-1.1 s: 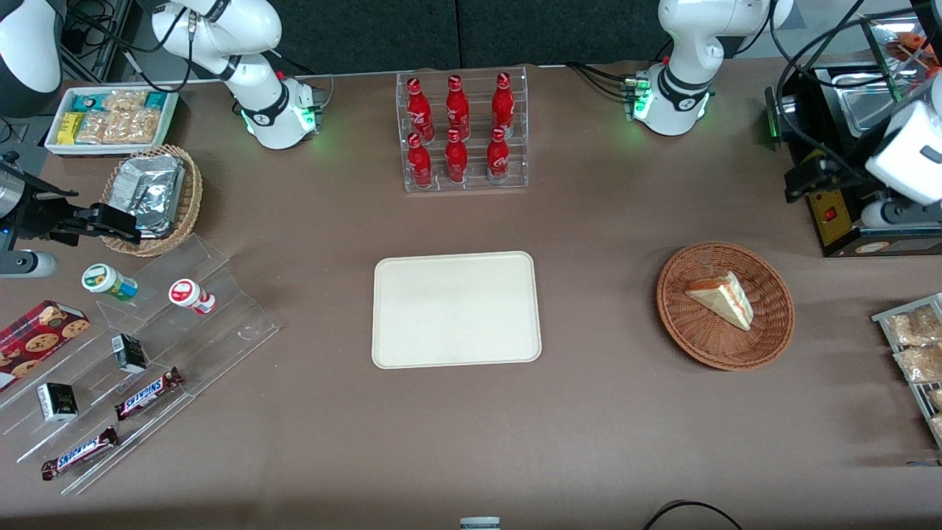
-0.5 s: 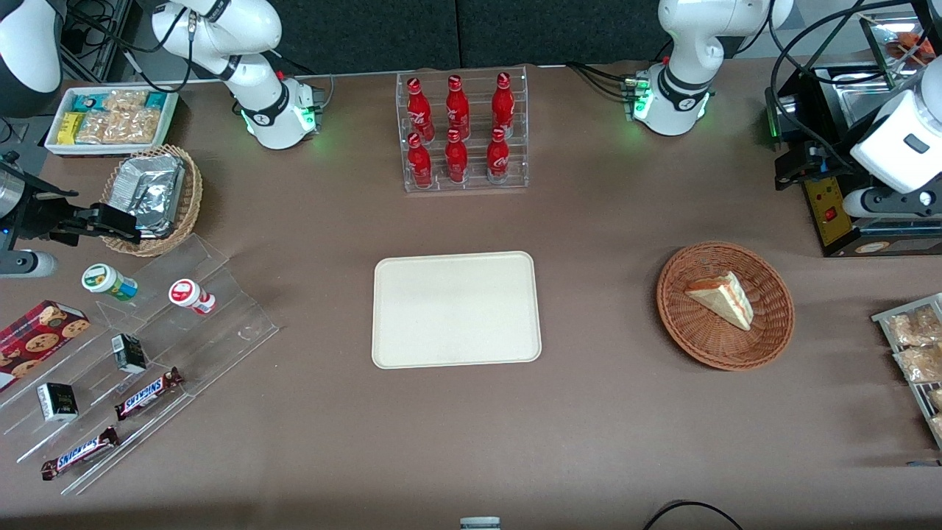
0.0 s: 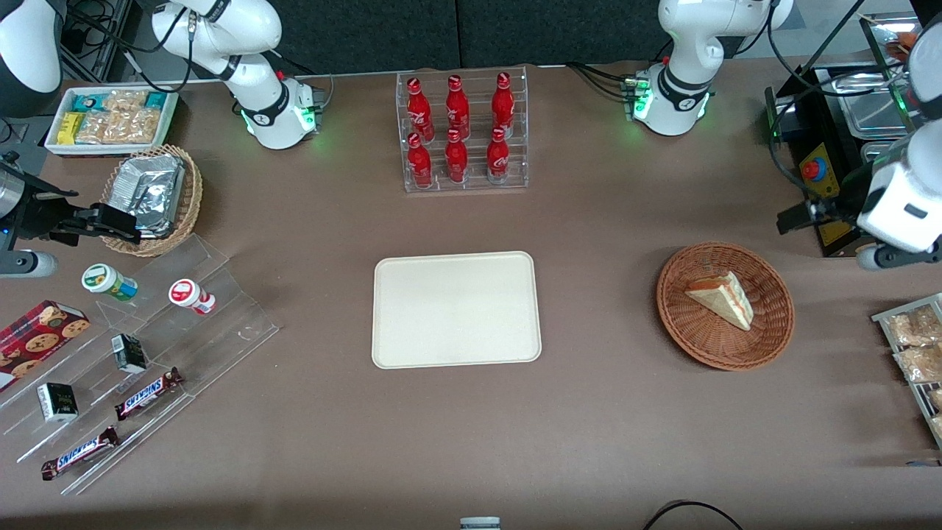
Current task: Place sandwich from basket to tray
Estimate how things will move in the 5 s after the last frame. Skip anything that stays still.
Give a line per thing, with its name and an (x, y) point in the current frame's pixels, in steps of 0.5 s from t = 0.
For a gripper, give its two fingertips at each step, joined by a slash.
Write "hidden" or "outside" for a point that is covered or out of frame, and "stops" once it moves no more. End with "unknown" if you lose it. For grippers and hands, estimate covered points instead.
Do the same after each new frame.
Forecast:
triangular sandwich: (721, 299) (721, 299) (721, 299) (721, 299) (721, 299) (721, 299) (723, 295) (685, 286) (595, 286) (510, 299) (477, 306)
gripper: (782, 229)/(837, 216) (763, 268)/(800, 239) (737, 281)/(760, 249) (731, 288)/(749, 256) (723, 300)/(737, 268) (713, 301)/(728, 270) (719, 292)/(724, 282) (694, 267)/(700, 261) (579, 256)/(587, 252) (492, 275)/(500, 273) (466, 285)/(474, 283)

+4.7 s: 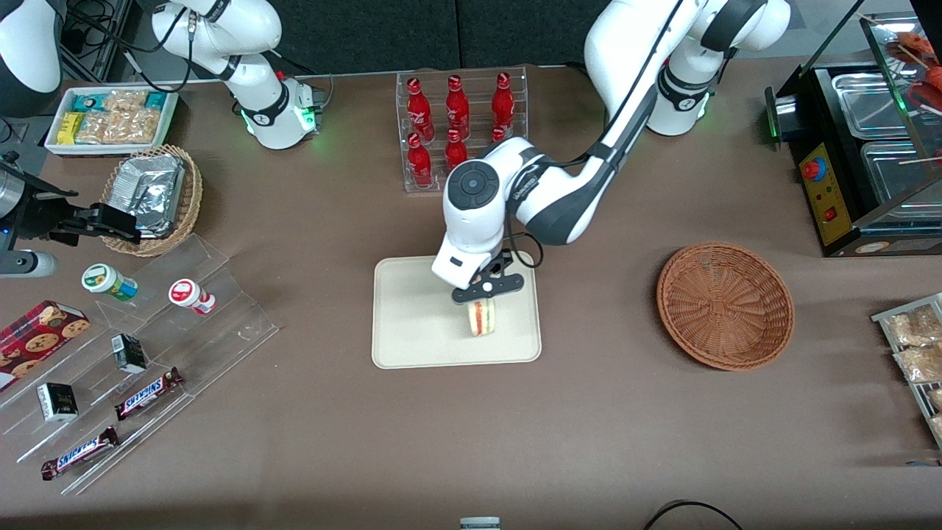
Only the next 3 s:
gripper: (473, 282)/(482, 280) (468, 287)/(477, 286) (465, 290)/(484, 287) (462, 283)/(505, 273) (553, 253)/(604, 230) (693, 208)/(752, 183) (818, 170)/(883, 158)

